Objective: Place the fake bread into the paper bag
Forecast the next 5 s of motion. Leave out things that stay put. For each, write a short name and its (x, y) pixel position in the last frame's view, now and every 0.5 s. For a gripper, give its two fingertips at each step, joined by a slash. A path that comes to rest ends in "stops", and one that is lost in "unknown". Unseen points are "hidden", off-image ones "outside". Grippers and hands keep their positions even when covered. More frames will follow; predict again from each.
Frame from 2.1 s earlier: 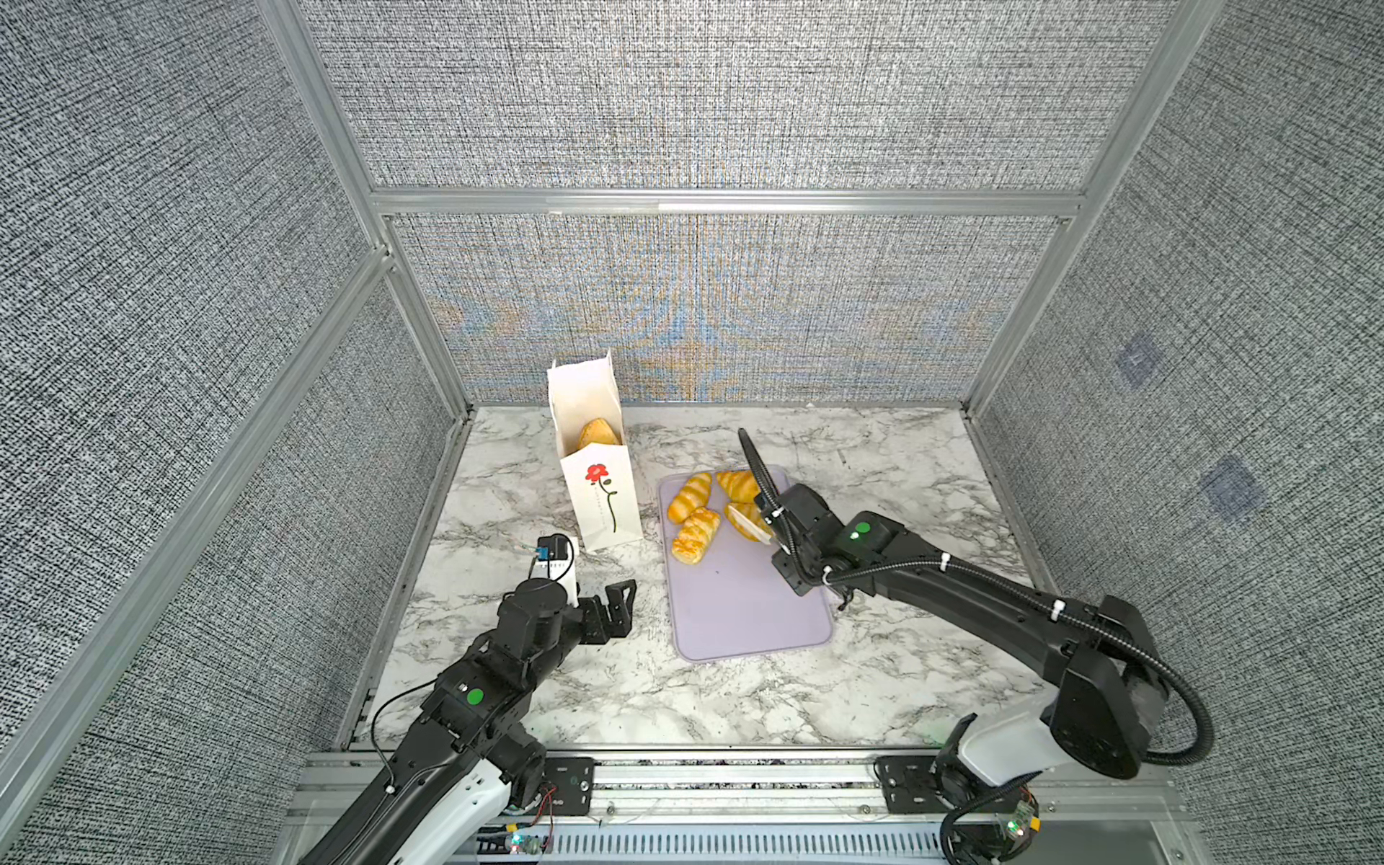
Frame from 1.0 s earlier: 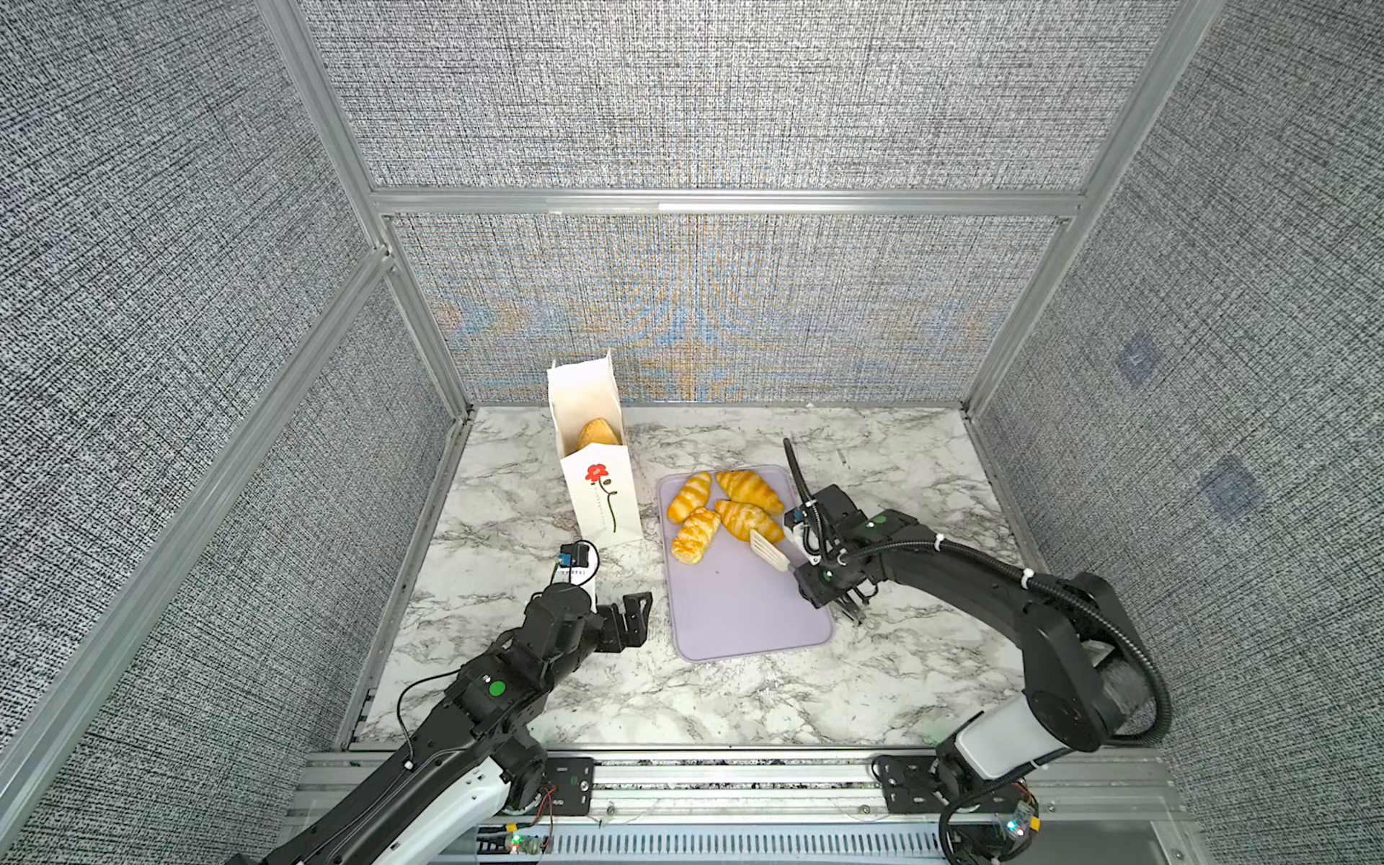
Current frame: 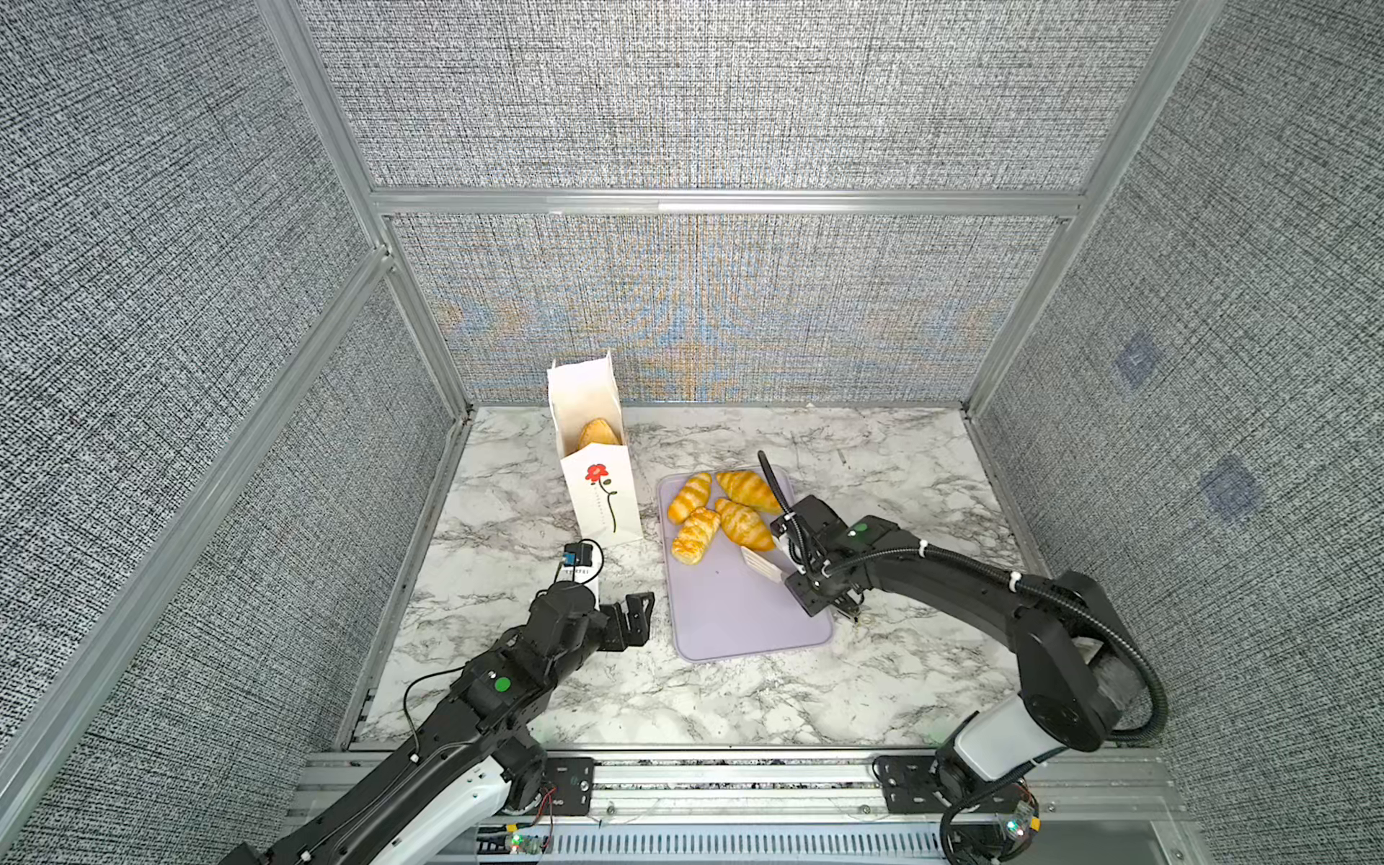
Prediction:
golden fake croissant: (746, 525) (744, 525) (737, 523) (734, 525) (733, 525) (733, 524) (735, 525) (739, 525) (732, 524) (711, 516) (694, 507)
right gripper: (744, 551)/(776, 528) (733, 541)/(768, 517) (729, 536)/(761, 515) (732, 542)/(761, 518) (728, 539)/(756, 516) (723, 530)/(749, 511) (722, 531)/(748, 513) (730, 532)/(754, 517) (723, 532)/(749, 517) (704, 526)/(725, 507) (687, 519)/(710, 500)

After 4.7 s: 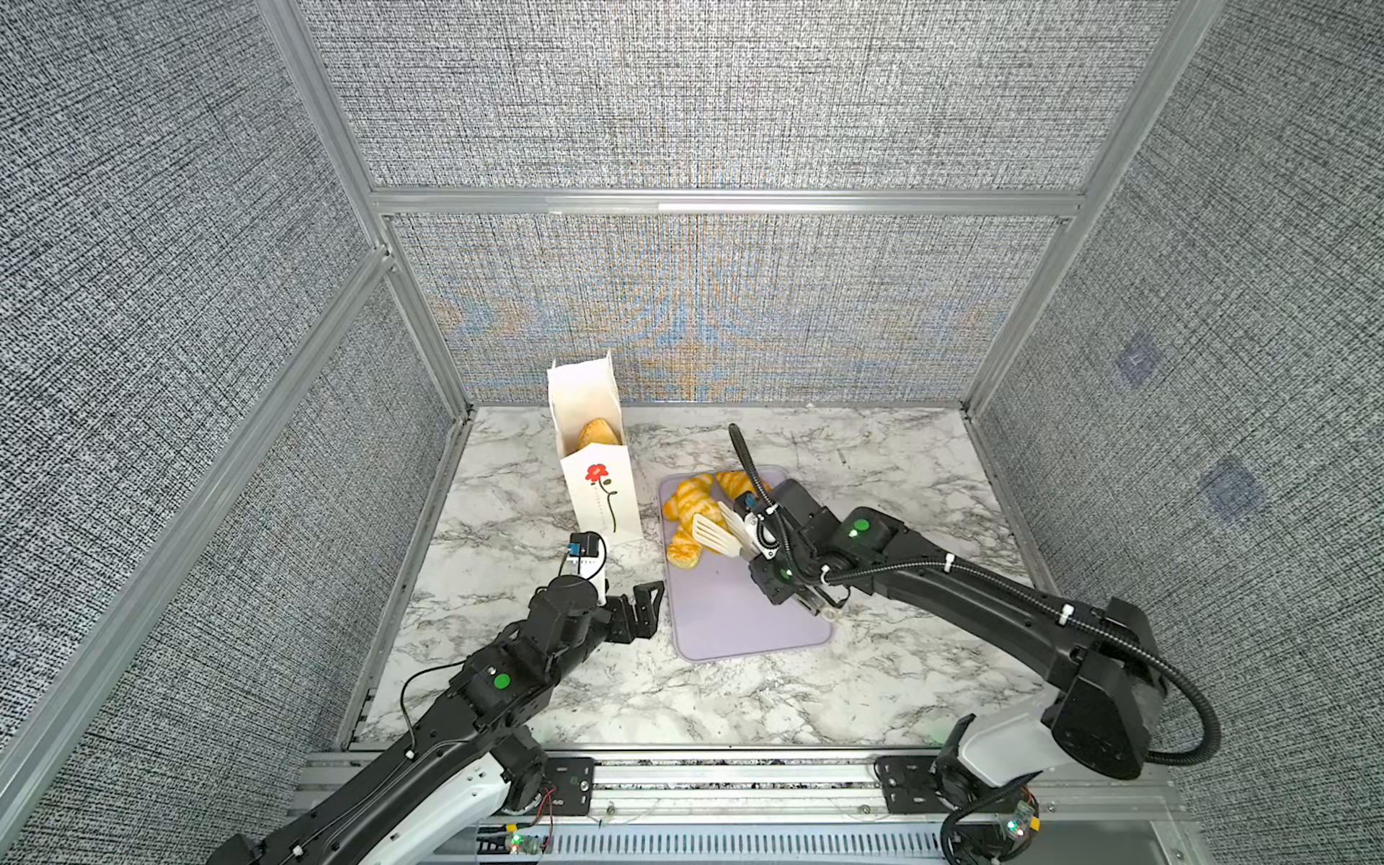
golden fake croissant: (703, 513) (689, 504) (696, 502) (704, 499) (661, 481) (608, 469) (583, 441) (582, 405) (584, 395) (590, 394) (594, 427)
left gripper: (640, 586)/(662, 582) (632, 579)/(653, 573) (624, 575)/(645, 568) (617, 572)/(636, 564) (604, 569)/(621, 560) stops
right gripper: (696, 523)/(716, 504) (683, 516)/(707, 499) (692, 515)/(718, 498) (702, 512)/(728, 497) (657, 494)/(683, 478) (608, 484)/(633, 465) (583, 456)/(611, 437) (579, 417)/(607, 400) (578, 405)/(604, 389) (579, 404)/(613, 385) (584, 401)/(626, 382)

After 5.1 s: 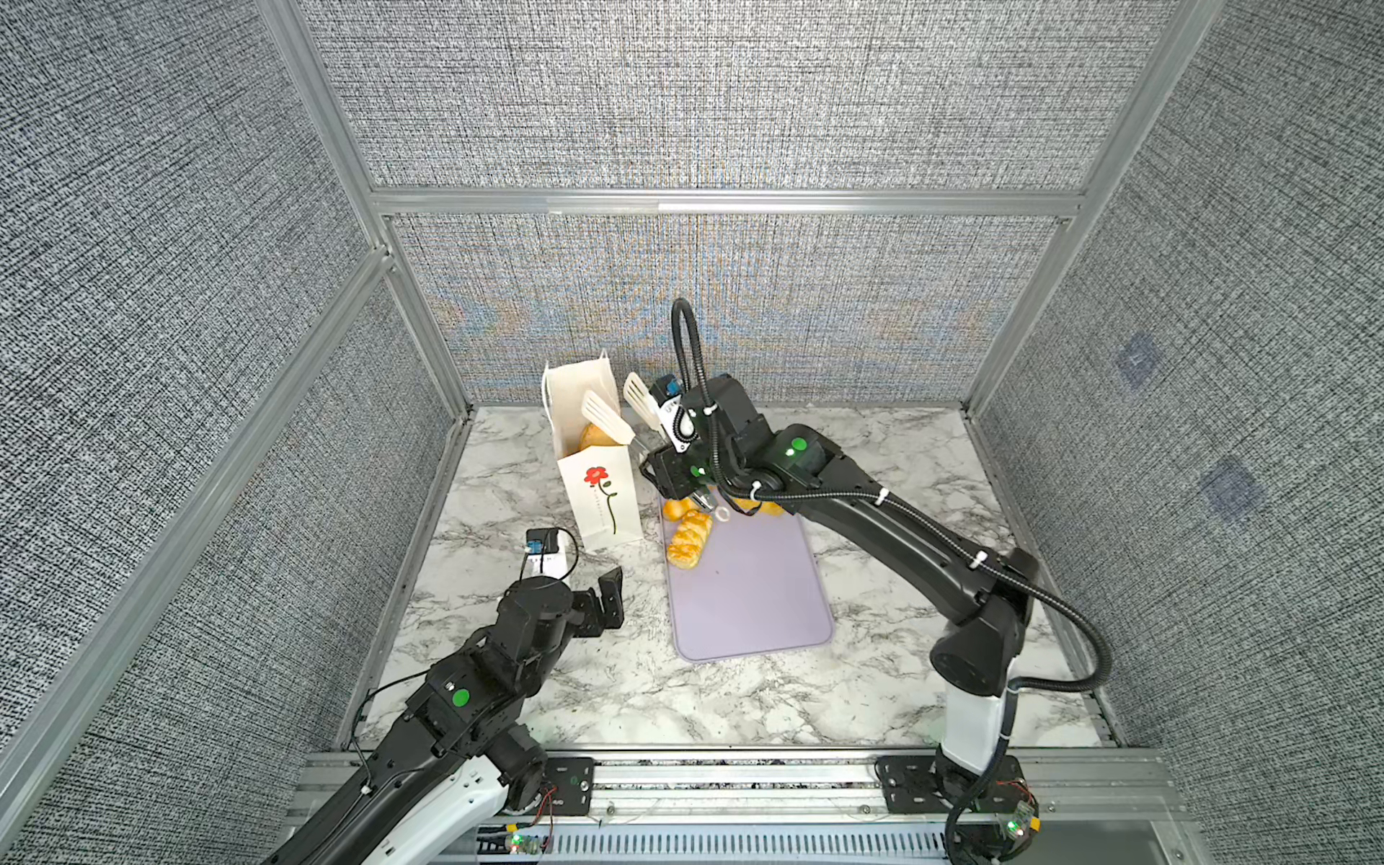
right gripper: (586, 400)/(629, 381) (655, 470)/(696, 452) (662, 532)/(706, 520) (668, 535)/(714, 526) (690, 536)/(729, 528) (695, 536)/(729, 528) (698, 535)/(729, 526) (702, 539)/(731, 529) (708, 547)/(734, 534) (707, 541)/(729, 528) (689, 523)/(713, 513)

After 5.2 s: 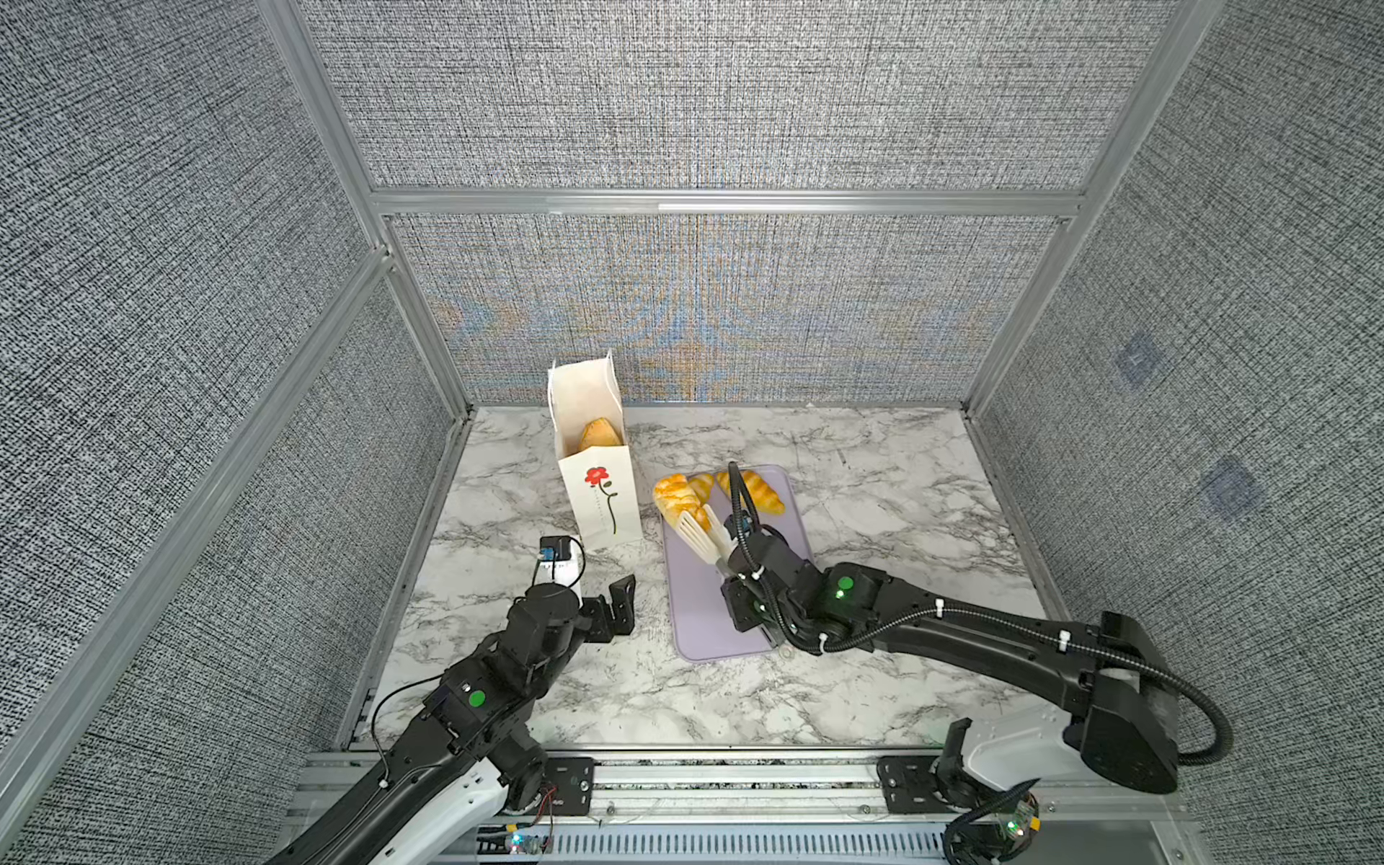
striped rectangular fake pastry: (681, 502) (662, 489) (627, 465) (617, 444) (607, 423) (597, 402) (590, 394) hidden hidden hidden hidden
right gripper: (679, 517)/(705, 506) (660, 508)/(685, 495) (629, 487)/(653, 469) (618, 463)/(642, 447) (606, 439)/(631, 425) (595, 415)/(621, 402) (586, 407)/(614, 392) (585, 400)/(625, 385) (635, 418)/(681, 399) (712, 458)/(761, 447) (747, 497)/(787, 481)

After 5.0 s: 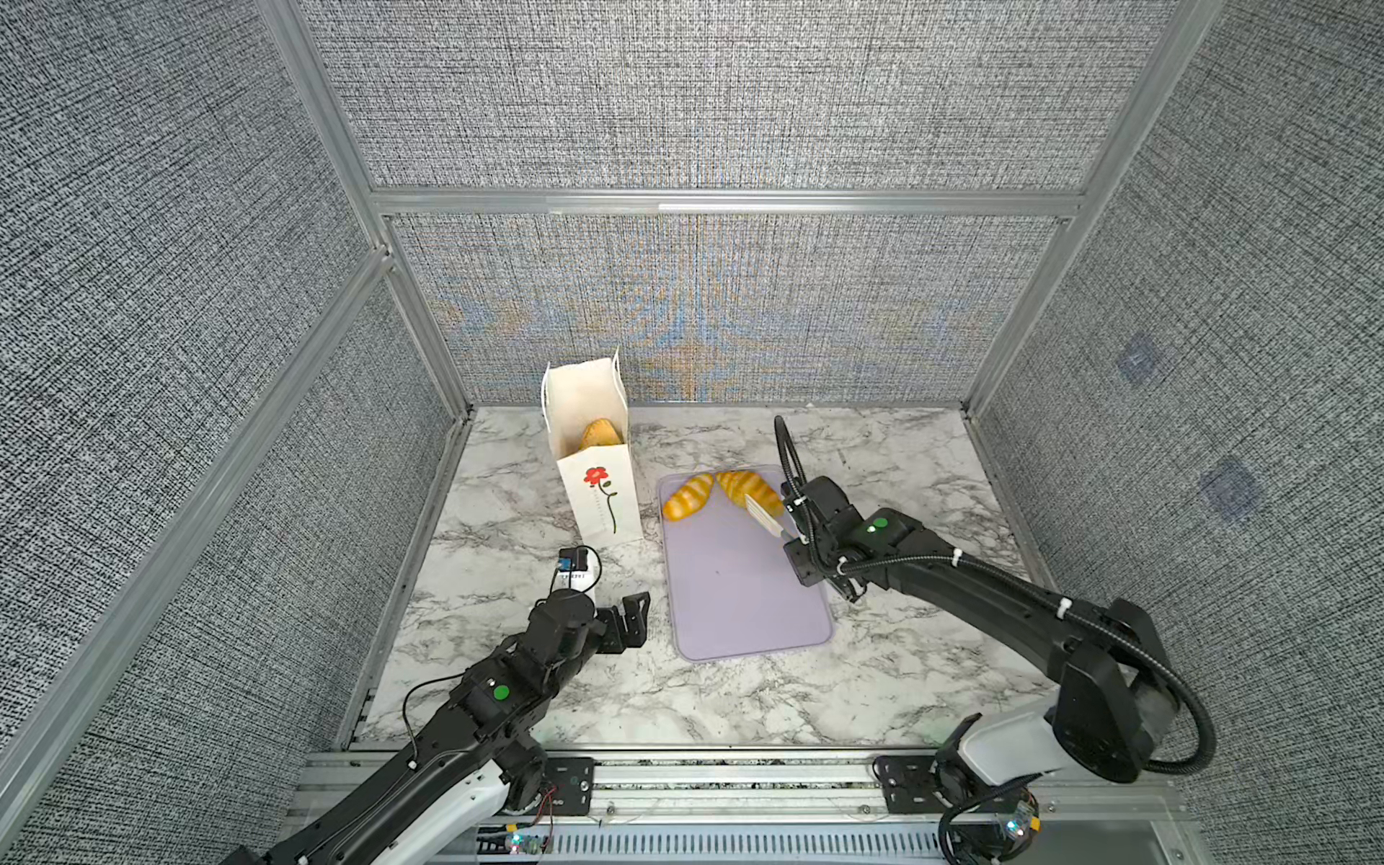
golden fake croissant: (750, 491) (750, 491) (750, 491) (744, 496) (742, 497) (742, 497) (740, 496) (740, 500) (753, 510) (752, 512) (717, 510)
right gripper: (748, 500)/(787, 482) (742, 500)/(776, 478) (740, 495)/(778, 469) (744, 508)/(783, 479) (738, 516)/(773, 486) (727, 512)/(761, 481) (724, 504)/(756, 478) (730, 502)/(758, 483) (742, 513)/(770, 495) (744, 513)/(772, 499) (711, 515)/(737, 498)

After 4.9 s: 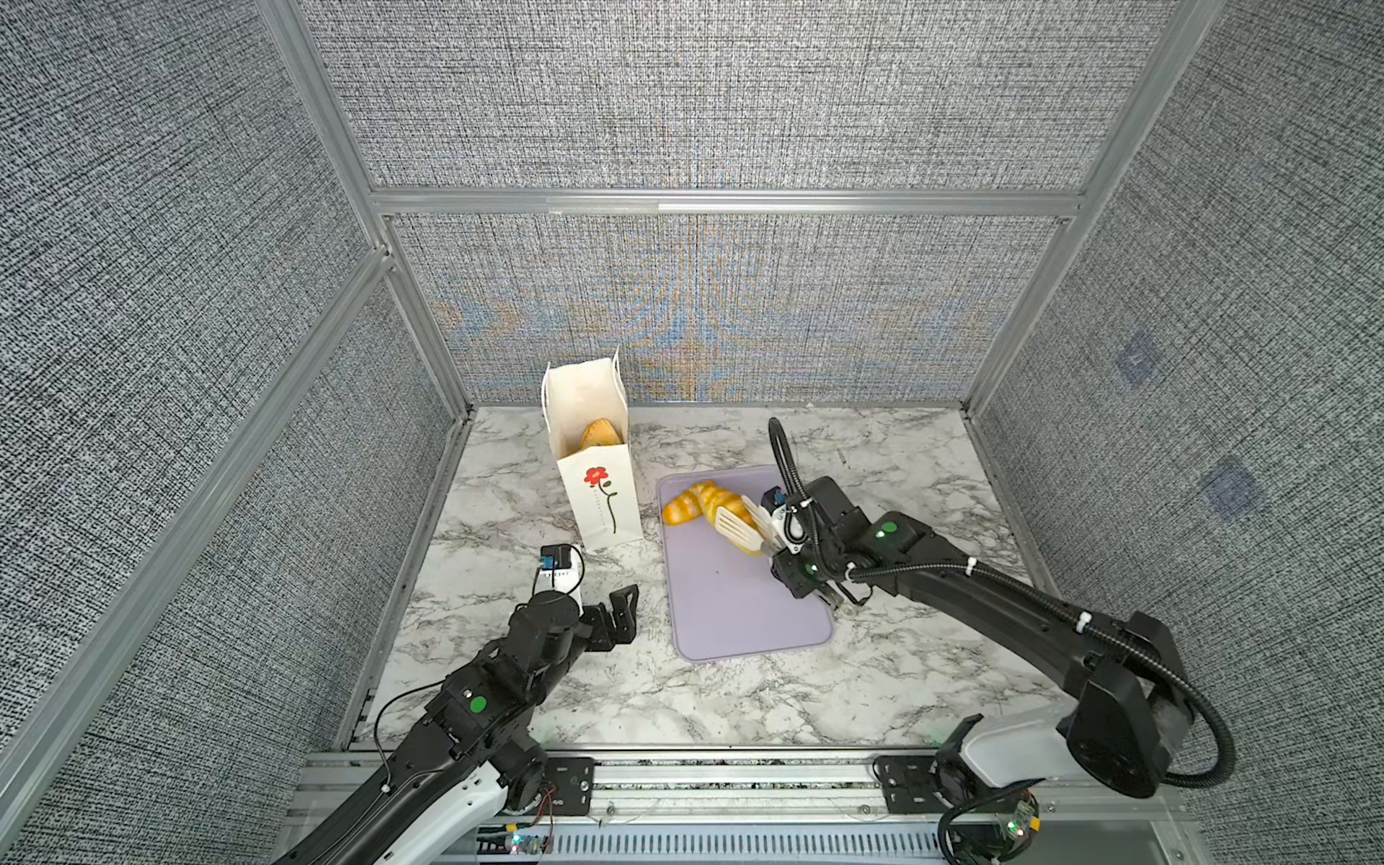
golden fake croissant: (724, 510) (686, 510) (653, 495) (618, 464) (597, 419) (589, 408) (584, 416) (578, 425) (581, 430) (604, 428) (605, 428)
right gripper: (718, 515)/(744, 497) (682, 518)/(710, 501) (649, 503)/(677, 486) (612, 474)/(643, 456) (589, 427)/(621, 409) (580, 404)/(616, 387) (574, 396)/(616, 380) (567, 388)/(616, 373) (583, 391)/(635, 372) (669, 450)/(717, 445) (666, 471)/(710, 462)

